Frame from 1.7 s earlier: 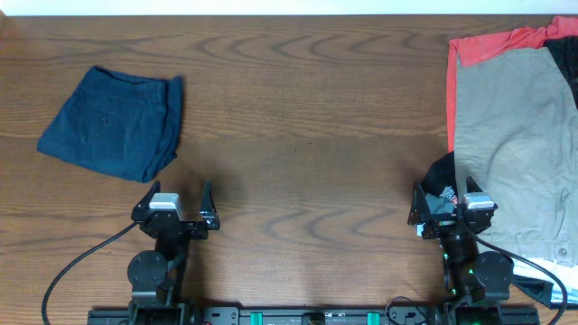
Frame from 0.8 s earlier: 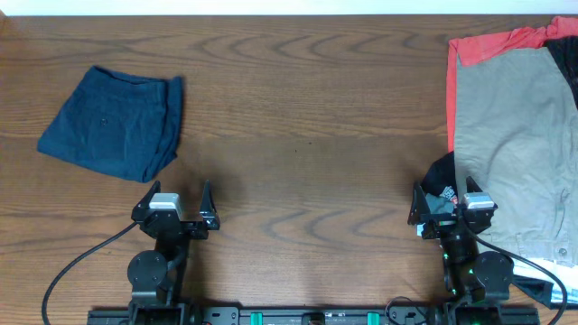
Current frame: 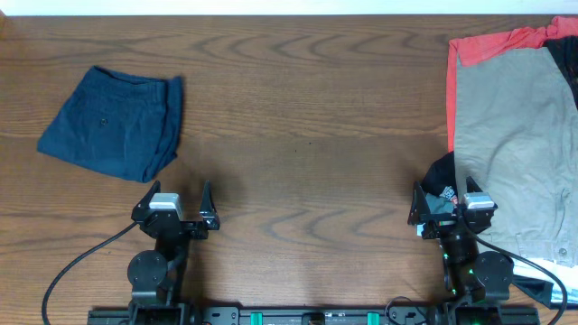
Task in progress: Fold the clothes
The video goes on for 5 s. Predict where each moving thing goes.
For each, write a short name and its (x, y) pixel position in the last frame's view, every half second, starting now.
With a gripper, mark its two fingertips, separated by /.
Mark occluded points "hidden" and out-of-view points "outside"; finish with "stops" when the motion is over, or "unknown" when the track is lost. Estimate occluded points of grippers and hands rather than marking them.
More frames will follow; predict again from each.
robot's left gripper: (161, 183)/(209, 185) (161, 183)/(209, 185) (161, 183)/(209, 185) (161, 183)/(209, 185) (161, 184)/(208, 185) (175, 190)/(218, 189) (175, 195)/(219, 191) (174, 199)/(218, 193) stops
robot's right gripper: (417, 183)/(465, 178) (417, 183)/(465, 178) (417, 183)/(465, 178) (417, 182)/(466, 177) (416, 182)/(464, 178) (412, 183)/(458, 179) (415, 179)/(460, 182) (439, 186)/(476, 193) (457, 195)/(480, 201) (457, 205)/(476, 211) (461, 215)/(468, 217)

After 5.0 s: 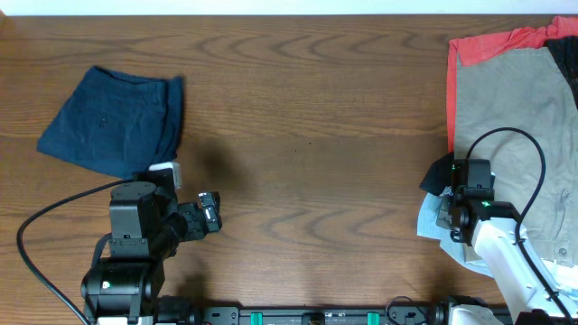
khaki shorts: (522, 161) (519, 159) (516, 156) (504, 155) (454, 161) (426, 162) (423, 162) (423, 162) (423, 162) (392, 156) (341, 145)
robot's left gripper: (174, 202)/(219, 197) (174, 202)/(219, 197) (174, 203)/(219, 198) (174, 204)/(219, 198) (174, 204)/(219, 198) (175, 198)/(218, 191) (191, 197)/(227, 179) (222, 197)/(251, 177) (262, 187)/(289, 178) (260, 190)/(261, 189) (173, 132)/(210, 112)
robot's right gripper: (461, 215)/(468, 217) (464, 194)/(464, 194) (424, 156)/(424, 156) (424, 99)/(424, 99) (321, 141)/(321, 141) (298, 161)/(336, 149) (387, 167)/(432, 169) (396, 176)/(442, 180) (398, 185)/(444, 188) (399, 186)/(445, 190) (399, 180)/(445, 186)

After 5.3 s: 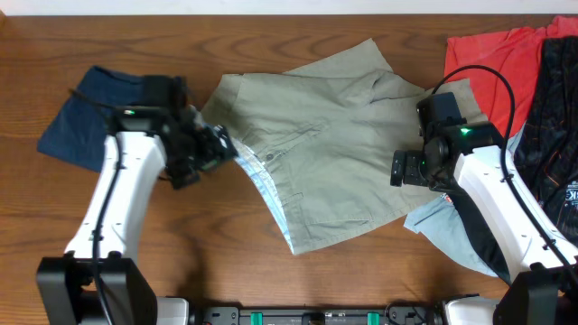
khaki shorts: (336, 143) (336, 143) (336, 143) (332, 143) (302, 154) (289, 159) (289, 159) (289, 159) (289, 157) (289, 151) (290, 147)
folded navy shorts: (116, 124) (116, 124) (116, 124) (116, 124) (116, 124) (116, 124) (116, 124) (116, 124) (114, 125) (112, 126) (106, 134)
robot's left gripper: (200, 174)/(238, 155) (263, 223)/(301, 210) (293, 239)/(307, 234) (286, 236)/(287, 236) (189, 204)/(190, 203) (181, 253)/(208, 231) (190, 263)/(212, 241) (201, 248)/(208, 239) (205, 252)/(205, 251) (196, 234)/(197, 234) (184, 226)/(185, 225)
robot's right gripper: (399, 178)/(444, 184) (399, 177)/(444, 184) (399, 177)/(444, 184) (399, 178)/(445, 185) (394, 182)/(439, 189) (379, 192)/(422, 203) (376, 219)/(416, 239) (376, 225)/(408, 254) (400, 227)/(402, 229) (409, 211)/(409, 211) (440, 173)/(440, 173)

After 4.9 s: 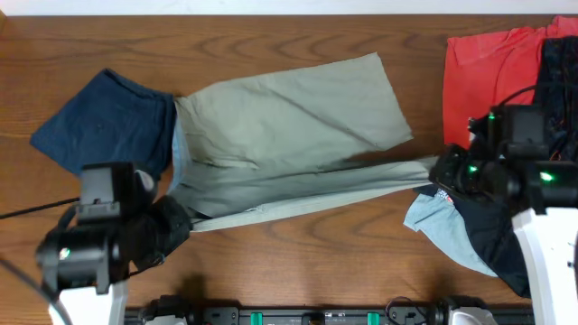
khaki shorts: (287, 144) (300, 155) (301, 156) (303, 150) stops
folded navy shorts: (107, 132) (106, 143) stops
robot's left gripper: (186, 226)/(187, 225) (182, 228)/(183, 228) (184, 235)/(185, 235) (168, 166)/(169, 165) (184, 130)/(184, 130) (155, 144)/(177, 127) (153, 166)/(181, 147) (180, 177)/(201, 165) (186, 187)/(208, 175) (193, 186)/(205, 180) (204, 190)/(205, 190)
robot's right gripper: (434, 171)/(434, 171) (459, 163)/(459, 163) (465, 158)/(465, 158) (442, 120)/(442, 120) (419, 109)/(419, 109) (407, 91)/(431, 98) (400, 113)/(426, 120) (393, 124)/(421, 131) (408, 142)/(434, 147) (407, 164)/(425, 168) (415, 168)/(416, 168)

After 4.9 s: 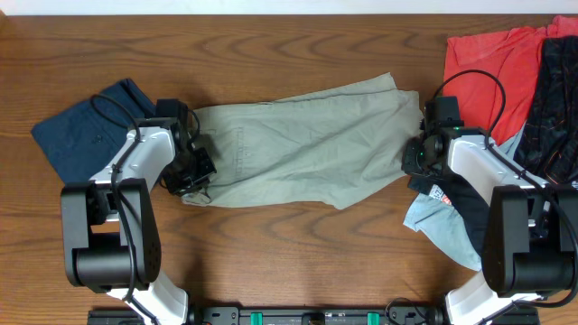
khaki shorts: (306, 148) (309, 162) (309, 168) (303, 175) (302, 176) (304, 178) (293, 177) (293, 177) (293, 177) (292, 176) (286, 182)
folded navy shorts: (106, 144) (102, 158) stops
robot's left gripper: (204, 186)/(205, 186) (198, 209)/(199, 208) (195, 226)/(196, 226) (179, 224)/(211, 200) (187, 226)/(218, 202) (218, 221)/(219, 220) (211, 187)/(212, 186) (229, 165)/(230, 164) (229, 161)/(230, 161) (229, 153)/(230, 153) (263, 145)/(264, 144)
robot's right gripper: (413, 168)/(418, 169) (422, 170)/(422, 170) (427, 172)/(427, 172) (420, 174)/(441, 181) (408, 134)/(430, 139) (372, 148)/(387, 148) (310, 199)/(312, 198) (268, 216)/(277, 212) (355, 148)/(368, 146) (372, 166)/(383, 165) (331, 182)/(342, 180)

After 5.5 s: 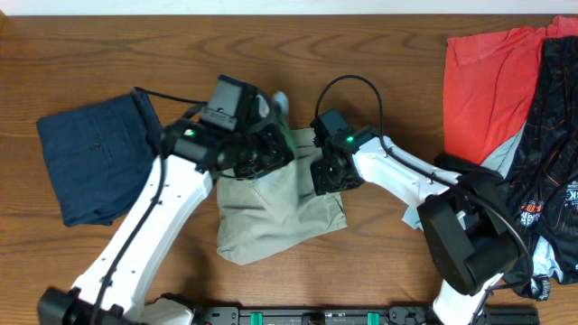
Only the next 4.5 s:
khaki shorts: (278, 192) (284, 191) (284, 191) (281, 191) (223, 166) (138, 138) (128, 150) (128, 150) (122, 145) (101, 132)
folded navy shorts: (102, 158) (102, 158) (102, 158) (102, 158) (102, 158) (102, 158) (102, 158) (102, 158) (97, 155) (77, 144)
robot's left gripper: (287, 161)/(296, 157) (235, 165)/(265, 152) (220, 179)/(254, 168) (241, 182)/(243, 181) (196, 146)/(197, 146) (54, 143)/(70, 126) (72, 164)/(99, 127) (156, 183)/(185, 165) (155, 167)/(180, 152) (126, 147)/(149, 129)
robot's right gripper: (316, 189)/(336, 186) (374, 175)/(397, 177) stops

